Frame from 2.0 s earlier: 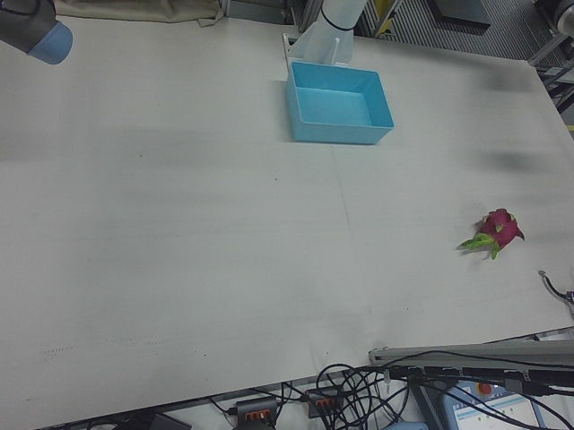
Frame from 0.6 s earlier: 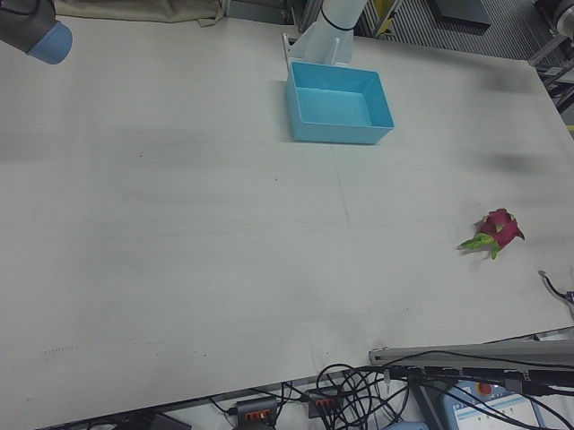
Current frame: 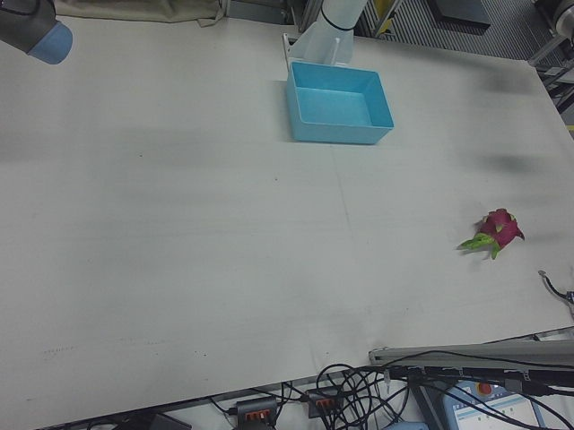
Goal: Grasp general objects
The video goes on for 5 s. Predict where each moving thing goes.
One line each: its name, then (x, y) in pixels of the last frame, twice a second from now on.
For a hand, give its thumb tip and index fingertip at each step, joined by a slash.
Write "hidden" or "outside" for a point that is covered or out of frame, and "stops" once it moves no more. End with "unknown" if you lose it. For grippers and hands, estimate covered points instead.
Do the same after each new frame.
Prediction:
five-fingered robot hand: outside outside outside outside (562, 166)/(572, 226) (535, 175)/(563, 235) (508, 183)/(554, 245) (499, 192)/(542, 253) (492, 199)/(532, 258) (485, 201)/(524, 260) (482, 203)/(521, 262)

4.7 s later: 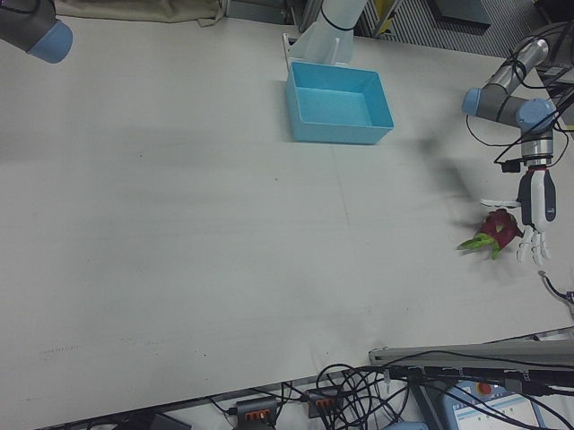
red dragon fruit with green leaves: (496, 232) (496, 232) (496, 232) (496, 232) (496, 232) (495, 232) (495, 232) (494, 232) (493, 231) (492, 230) (491, 221)
five-fingered robot hand: (482, 202)/(520, 261) (482, 205)/(521, 263) (479, 205)/(519, 263) (475, 204)/(514, 262) (471, 203)/(509, 261) (470, 204)/(510, 260) (470, 205)/(512, 259) (469, 206)/(512, 259) (467, 206)/(507, 257) (466, 205)/(502, 256) (470, 210)/(504, 245)

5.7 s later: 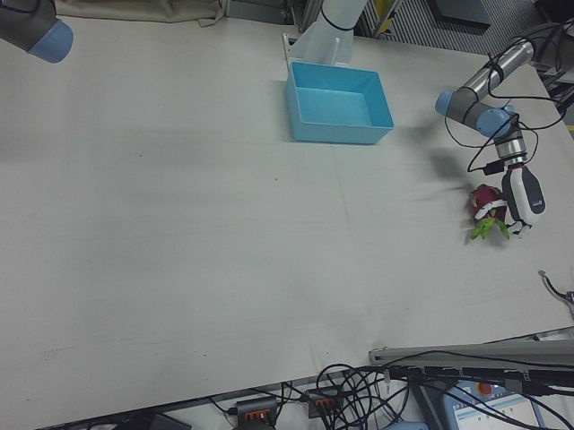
five-fingered robot hand: (476, 217)/(507, 228) (488, 210)/(508, 217) (499, 203)/(510, 206) (505, 196)/(511, 203) (486, 187)/(508, 234) (494, 185)/(525, 230) (502, 182)/(542, 226) (495, 181)/(536, 223) (488, 181)/(529, 220) (482, 184)/(524, 224) (478, 186)/(521, 226)

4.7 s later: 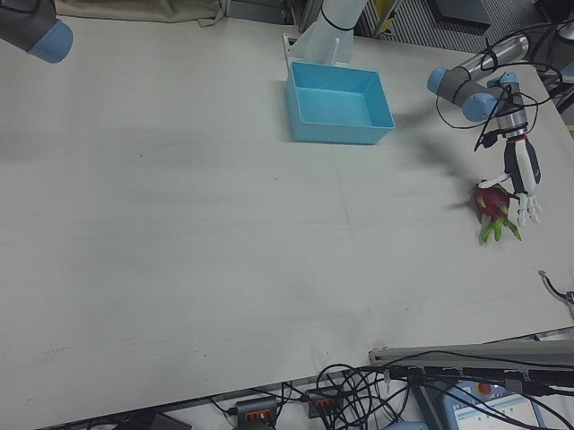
red dragon fruit with green leaves: (494, 207) (494, 207) (494, 207) (493, 207) (491, 207) (491, 207) (491, 208) (490, 206) (488, 200) (486, 195) (509, 187)
five-fingered robot hand: (480, 185)/(522, 226) (476, 187)/(519, 227) (472, 188)/(517, 228) (466, 186)/(512, 226) (462, 184)/(508, 224) (463, 187)/(508, 225) (464, 189)/(508, 226) (469, 191)/(506, 223) (479, 195)/(503, 213) (490, 198)/(500, 203) (517, 190)/(522, 200)

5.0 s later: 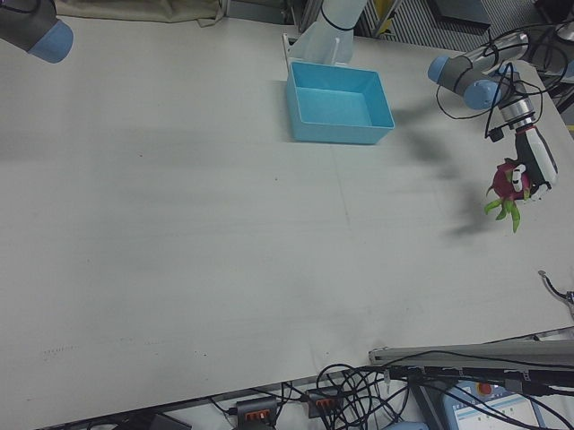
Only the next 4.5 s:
red dragon fruit with green leaves: (510, 187) (519, 187) (528, 187) (529, 176) (498, 121) (464, 80) (434, 46) (414, 27) (400, 16) (387, 4)
five-fingered robot hand: (518, 190)/(523, 200) (532, 185)/(526, 201) (546, 179)/(529, 202) (552, 159)/(524, 190) (518, 86)/(487, 130) (484, 45)/(451, 86) (453, 12)/(418, 48) (434, 0)/(398, 26) (421, 0)/(385, 13) (408, 0)/(373, 0)

